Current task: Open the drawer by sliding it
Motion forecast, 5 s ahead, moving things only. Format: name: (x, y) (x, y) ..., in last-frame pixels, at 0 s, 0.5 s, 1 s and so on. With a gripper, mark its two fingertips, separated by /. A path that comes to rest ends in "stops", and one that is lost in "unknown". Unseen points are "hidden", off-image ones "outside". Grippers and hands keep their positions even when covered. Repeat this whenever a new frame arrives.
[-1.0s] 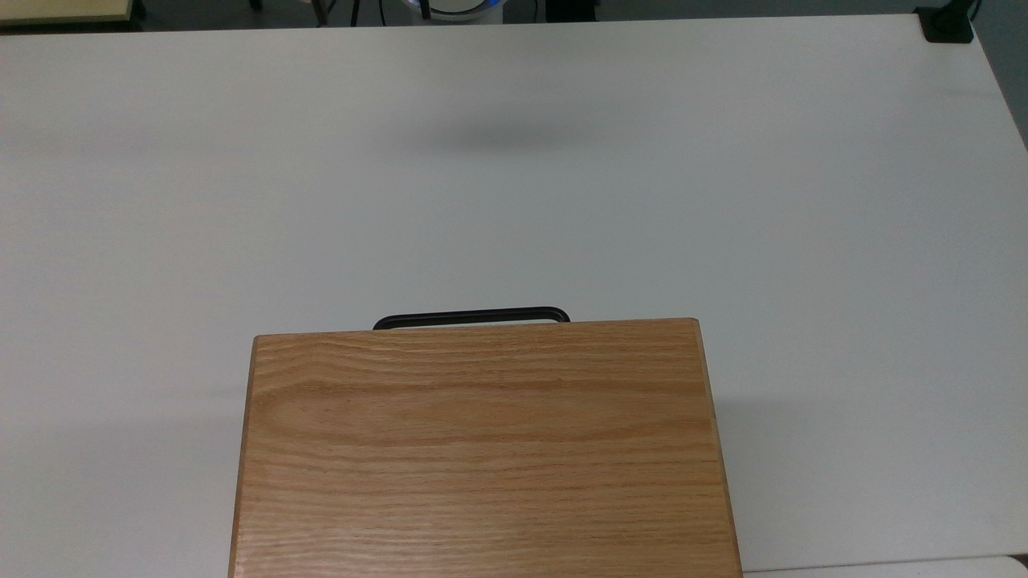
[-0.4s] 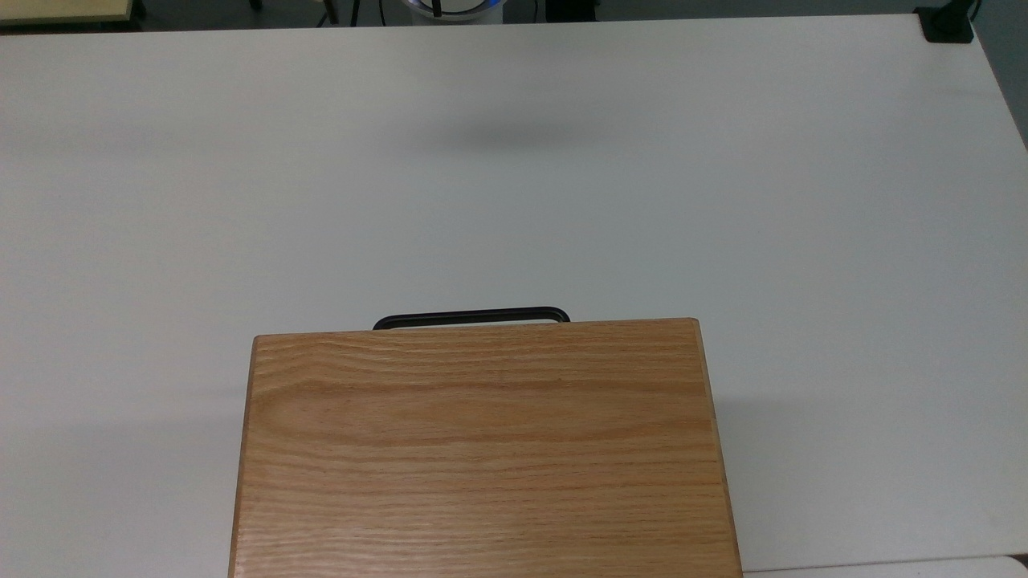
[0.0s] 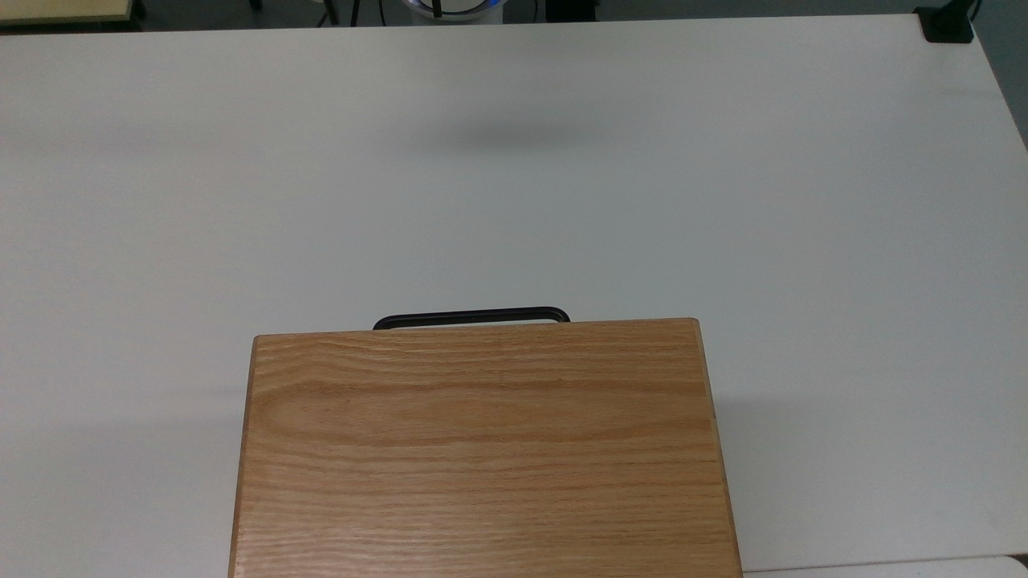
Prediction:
wooden drawer with black handle: (480, 477) (480, 477) (480, 477) (480, 477) (480, 477) (480, 477) (480, 477) (480, 477) (480, 476) (480, 465) (478, 418)
gripper: (342, 15)/(434, 9) (342, 21)/(433, 6) (328, 37)/(419, 29) (365, 63)/(428, 91) (390, 193)/(400, 223) (422, 266)/(430, 292) (430, 278)/(438, 302) (444, 300)/(453, 324) (446, 322)/(451, 335) (446, 318)/(449, 326) (445, 275)/(449, 284)

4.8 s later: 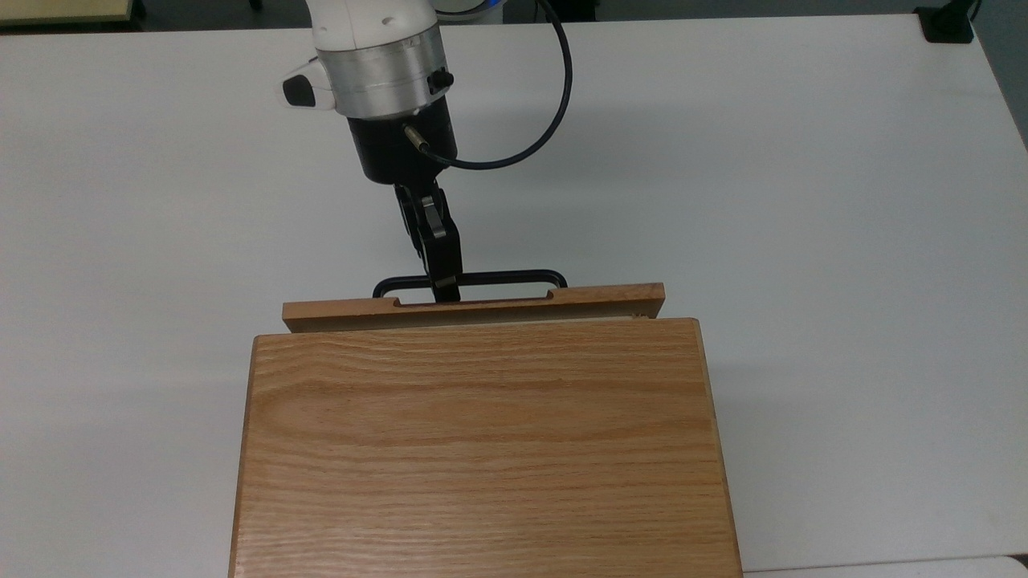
wooden drawer with black handle: (479, 435) (477, 383) (475, 335) (473, 290) (471, 266) (476, 242) (489, 219) stops
wooden cabinet: (483, 466) (483, 466) (483, 466) (483, 466) (493, 465) (507, 463) stops
gripper: (445, 289)/(450, 298) (445, 240)/(450, 249) (443, 193)/(450, 203) (442, 164)/(449, 174) (433, 143)/(441, 153) (430, 112)/(450, 125) (400, 70)/(459, 101) (399, 68)/(458, 99) (395, 57)/(456, 89) (388, 27)/(453, 60) outside/(449, 5)

